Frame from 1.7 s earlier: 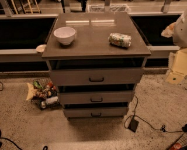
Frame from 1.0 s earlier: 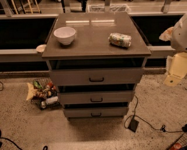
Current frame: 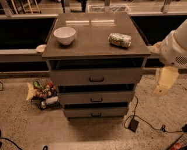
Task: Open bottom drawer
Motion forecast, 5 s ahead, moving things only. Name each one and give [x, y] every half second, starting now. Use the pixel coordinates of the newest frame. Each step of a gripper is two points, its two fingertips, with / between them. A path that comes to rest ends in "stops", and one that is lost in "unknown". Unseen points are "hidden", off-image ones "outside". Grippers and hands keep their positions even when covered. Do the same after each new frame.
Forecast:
robot gripper with yellow fingers: [150, 50]/[155, 95] [135, 73]/[143, 114] [128, 84]/[136, 123] [125, 90]/[131, 127] [119, 97]/[128, 130] [113, 103]/[125, 133] [112, 107]/[124, 135] [113, 108]/[124, 135] [116, 109]/[126, 135] [115, 109]/[123, 134] [112, 109]/[121, 132]

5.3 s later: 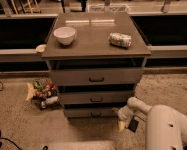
grey drawer with black handle: [96, 110] [96, 110] [96, 110] [96, 110] [96, 110] [96, 111] [96, 112] [96, 115] stops
robot gripper with yellow fingers: [112, 109]/[120, 131] [107, 108]/[115, 130] [104, 106]/[112, 128] [102, 105]/[109, 127] [100, 106]/[106, 125] [98, 108]/[103, 123] [98, 110]/[100, 119] [98, 116]/[99, 122] [98, 117]/[100, 122] [98, 117]/[100, 122] [98, 114]/[103, 127]

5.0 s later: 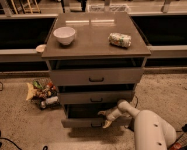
grey drawer with black handle: [96, 116] [96, 116] [96, 116] [96, 116] [96, 117] [96, 119] [96, 124] stops
robot gripper with yellow fingers: [98, 114]/[103, 127] [100, 111]/[106, 132] [100, 112]/[107, 135] [100, 115]/[105, 136] [98, 118]/[101, 132] [96, 124]/[98, 132] [93, 133]/[96, 139] [91, 133]/[94, 139] [91, 132]/[96, 142] [90, 130]/[99, 146] [90, 127]/[103, 149]

